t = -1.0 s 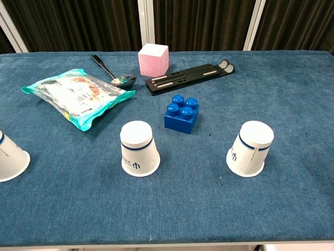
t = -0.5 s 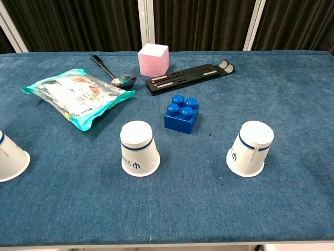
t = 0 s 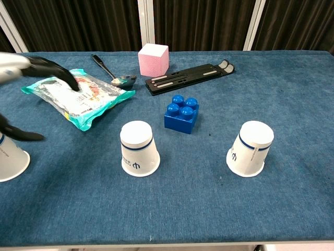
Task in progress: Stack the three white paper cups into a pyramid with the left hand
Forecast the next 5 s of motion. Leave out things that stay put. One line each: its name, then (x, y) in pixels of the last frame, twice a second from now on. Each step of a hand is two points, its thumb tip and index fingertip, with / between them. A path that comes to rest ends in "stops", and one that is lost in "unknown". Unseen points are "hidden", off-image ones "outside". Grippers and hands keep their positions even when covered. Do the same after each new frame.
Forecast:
white paper cup: (139, 149) (139, 149) (141, 148) (157, 143) (188, 144) (198, 147) (202, 148) stops
white paper cup: (3, 155) (3, 155) (3, 155) (3, 155) (3, 155) (3, 155) (3, 155) (3, 155) (3, 155) (3, 155) (10, 150)
left robot hand: (43, 138)/(78, 90) (89, 150)/(119, 111) (119, 152)/(143, 121) (141, 141)/(157, 115) (176, 142)/(188, 116) (190, 147)/(198, 121) (163, 127)/(173, 95) (68, 115)/(83, 80) (7, 132)/(20, 99) (0, 151)/(6, 119) outside

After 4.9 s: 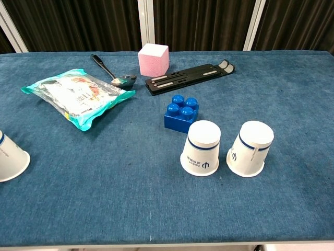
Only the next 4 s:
white paper cup: (3, 155) (30, 135) (143, 110) (215, 98) (235, 106) (239, 111) (236, 112) stops
left robot hand: outside (8, 138)/(20, 105) (122, 110)/(138, 75) (202, 96)/(217, 63) (228, 103)/(237, 73) (234, 107)/(243, 78) (220, 93)/(239, 53) (83, 55)/(100, 15) outside

